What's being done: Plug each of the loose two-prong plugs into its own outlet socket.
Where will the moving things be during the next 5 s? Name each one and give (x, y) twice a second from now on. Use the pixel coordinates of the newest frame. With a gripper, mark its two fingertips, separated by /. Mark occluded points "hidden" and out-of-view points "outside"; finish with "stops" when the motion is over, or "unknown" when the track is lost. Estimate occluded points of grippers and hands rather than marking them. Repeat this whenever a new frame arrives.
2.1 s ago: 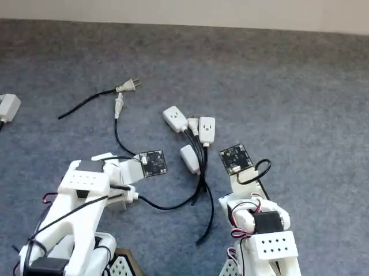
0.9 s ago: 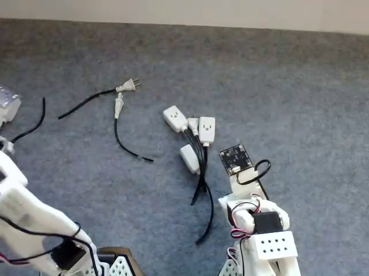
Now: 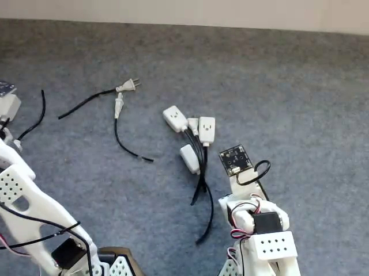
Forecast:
white outlet socket with inserted plug: (10, 144) (17, 154) (21, 158) stops
white outlet socket: (175, 119) (175, 119) (175, 119) (175, 119) (175, 120) (174, 120) (173, 119) (172, 119) (175, 120) (175, 134) (175, 136)
white outlet socket: (190, 159) (190, 159) (190, 159) (190, 159) (190, 159) (190, 159) (190, 159) (190, 159) (190, 159) (183, 163) (184, 162)
left gripper: (12, 151)/(1, 136) (27, 139)/(7, 133) (77, 116)/(58, 115) (114, 121)/(95, 118) (150, 126)/(131, 121) (186, 131)/(168, 124) (156, 124)/(138, 119) (170, 118)/(153, 118) (182, 119)/(165, 121) (182, 130)/(166, 131) (184, 126)/(164, 126)

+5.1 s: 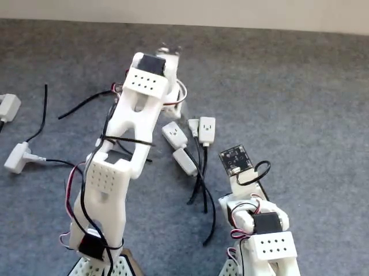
white outlet socket: (175, 136) (175, 136) (176, 134) (121, 101) (113, 160) (115, 215) (117, 216) stops
white outlet socket: (185, 162) (185, 162) (173, 165) stops
left gripper: (184, 125)/(164, 124) (190, 137)/(167, 137) (185, 135)/(168, 133) (125, 107)/(112, 99) (110, 169)/(105, 153) (107, 218)/(104, 202) (104, 212)/(101, 195) (101, 192)/(97, 175) (93, 158)/(88, 142) (105, 199)/(101, 182) (116, 224)/(112, 207)

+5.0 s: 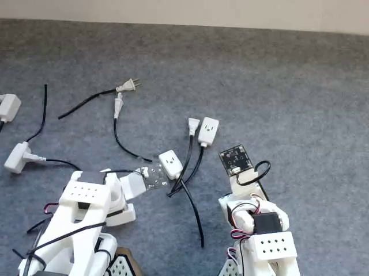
white outlet socket: (119, 216) (120, 221) (119, 221) (117, 219) (115, 217) (115, 212) (115, 206) (116, 203) (116, 201) (116, 177) (120, 188)
left gripper: (116, 224)/(112, 207) (115, 228)/(113, 212) (111, 222)/(109, 206) (104, 209)/(101, 194) (97, 196)/(93, 182) (103, 201)/(100, 187) (111, 212)/(110, 196) (110, 211)/(110, 194) (115, 213)/(114, 193) (115, 187)/(113, 168) (119, 199)/(117, 179)

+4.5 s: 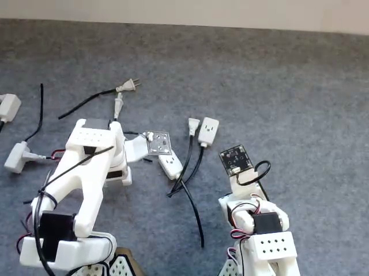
white outlet socket: (116, 177) (120, 188) stops
white outlet socket: (171, 165) (171, 165) (171, 165) (171, 165) (171, 165) (171, 165) (171, 165) (171, 165) (173, 164) (180, 162) hidden
left gripper: (115, 187)/(113, 168) (119, 199)/(117, 179) (107, 172)/(102, 154) (77, 147)/(62, 140) (51, 151)/(32, 151) (29, 163)/(14, 162) (16, 170)/(3, 169) (16, 170)/(3, 169) (16, 170)/(3, 169) (16, 170)/(3, 169) (24, 168)/(7, 168)
right gripper: (232, 194)/(239, 191) (232, 194)/(239, 191) (232, 194)/(239, 191) (226, 193)/(234, 189) (212, 176)/(222, 172) (195, 150)/(208, 146) (184, 132)/(200, 128) (188, 129)/(201, 125) (187, 128)/(198, 125) (175, 123)/(185, 119) (157, 147)/(164, 140)

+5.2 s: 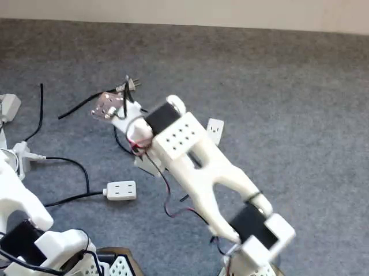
left gripper: (29, 167)/(10, 167) (29, 167)/(10, 167) (29, 167)/(10, 167) (29, 167)/(10, 167) (29, 167)/(10, 167) (33, 168)/(14, 166) (37, 168)/(18, 165) (42, 169)/(23, 164) (91, 165)/(69, 158) (129, 177)/(100, 172) (143, 189)/(112, 181)
right gripper: (150, 164)/(156, 156) (179, 209)/(185, 201) (182, 212)/(187, 204) (176, 202)/(182, 194) (174, 201)/(179, 193) (172, 194)/(178, 186) (170, 184)/(176, 176) (168, 174)/(174, 166) (177, 190)/(183, 183) (168, 203)/(174, 195) (167, 205)/(172, 197)

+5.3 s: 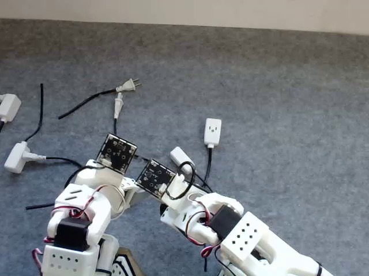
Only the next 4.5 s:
left gripper: (148, 195)/(116, 185) (146, 180)/(117, 179) (144, 178)/(115, 179) (109, 162)/(77, 164) (58, 133)/(23, 135) outside outside outside outside outside
right gripper: (167, 205)/(173, 197) (158, 193)/(163, 184) (157, 192)/(163, 184) (155, 190)/(162, 182) (147, 173)/(156, 169) (133, 171)/(142, 170) (128, 176)/(137, 176) (122, 175)/(131, 174) (117, 177)/(126, 175) (114, 183)/(123, 181)

